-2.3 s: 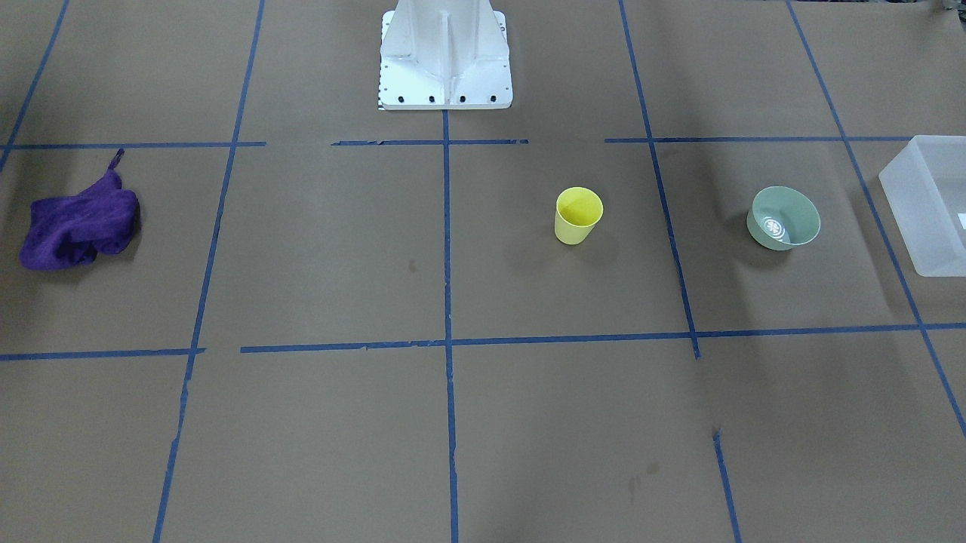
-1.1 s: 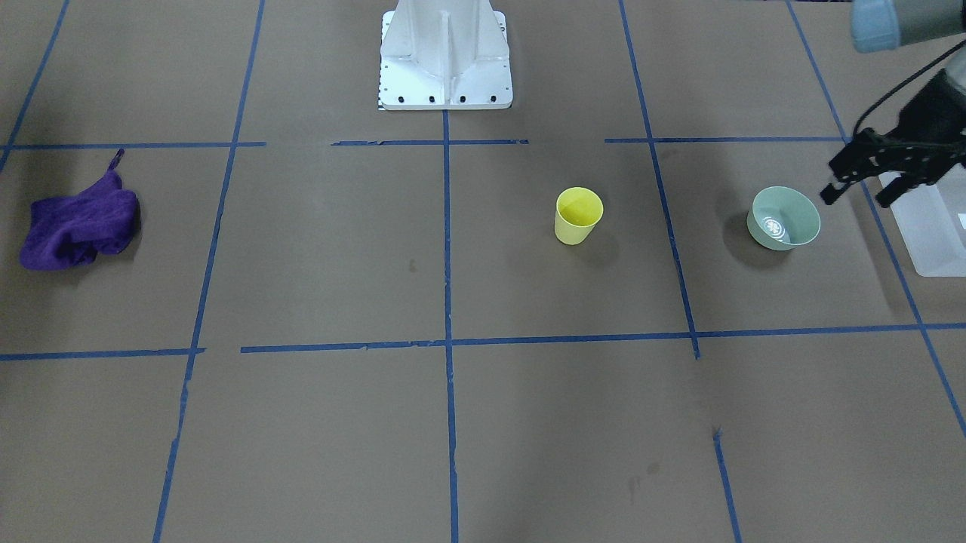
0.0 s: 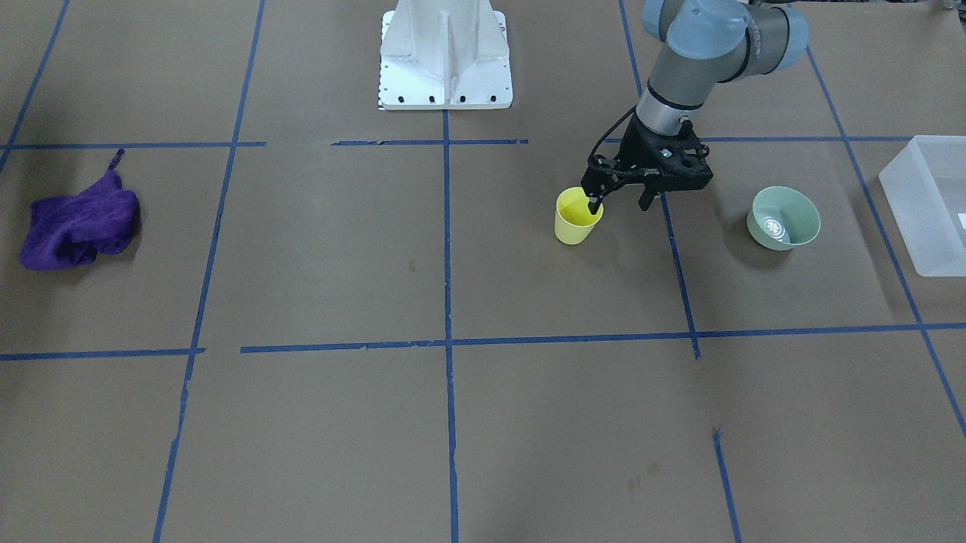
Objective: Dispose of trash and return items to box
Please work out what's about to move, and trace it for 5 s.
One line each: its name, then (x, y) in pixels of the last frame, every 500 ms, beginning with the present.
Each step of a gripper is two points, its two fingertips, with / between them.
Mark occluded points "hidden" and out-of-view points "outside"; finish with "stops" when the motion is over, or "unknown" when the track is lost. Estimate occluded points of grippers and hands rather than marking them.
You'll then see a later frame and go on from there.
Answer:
yellow cup: (578, 216) (577, 215) (576, 215) (575, 214) (711, 229) (852, 244) (961, 256) hidden hidden hidden hidden
purple cloth: (80, 223) (80, 223) (80, 223) (80, 223) (80, 223) (80, 223) (79, 224) (77, 226) (79, 240) (47, 234) (17, 229)
robot's left gripper: (641, 208)/(595, 211) (627, 207)/(582, 209) (614, 208)/(574, 209) (598, 212)/(592, 213) (659, 213)/(657, 214) (843, 234)/(840, 234) outside outside outside outside outside
robot's right gripper: outside outside outside outside outside (70, 237)/(13, 240) (99, 225)/(43, 225) (86, 230)/(55, 230) (51, 227)/(50, 227) outside outside

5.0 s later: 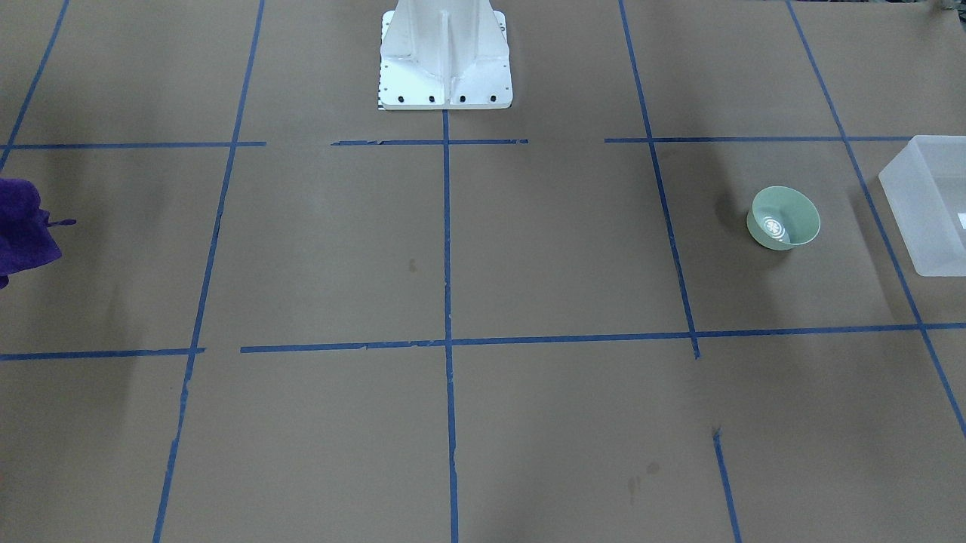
pale green bowl: (783, 217) (783, 217) (783, 217) (783, 217) (783, 217) (783, 217) (783, 217) (783, 217) (783, 217) (774, 210) (762, 201)
robot's left gripper: outside outside outside outside outside (941, 223)/(888, 214) (912, 219)/(861, 210) (850, 220)/(803, 213) (830, 219)/(787, 213) (812, 217)/(776, 212) (786, 213)/(785, 213)

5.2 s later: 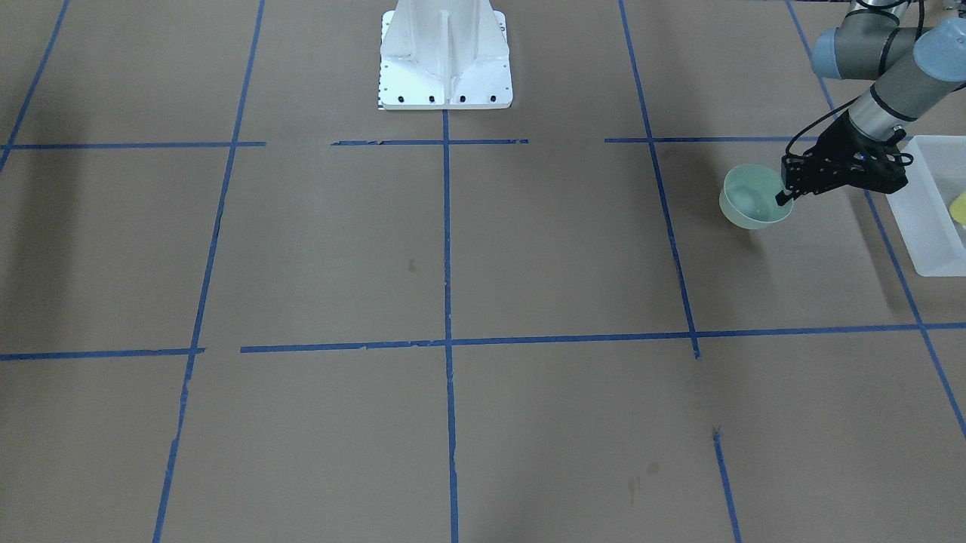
yellow cup: (963, 210) hidden hidden hidden hidden (960, 204) (951, 188) (945, 186) (942, 185) (946, 187) (950, 190)
pale green bowl: (756, 196) (854, 198) (945, 201) hidden hidden hidden hidden hidden hidden hidden hidden
robot's left gripper: (780, 204)/(779, 203) (837, 204)/(836, 203) outside outside outside outside outside outside outside outside outside

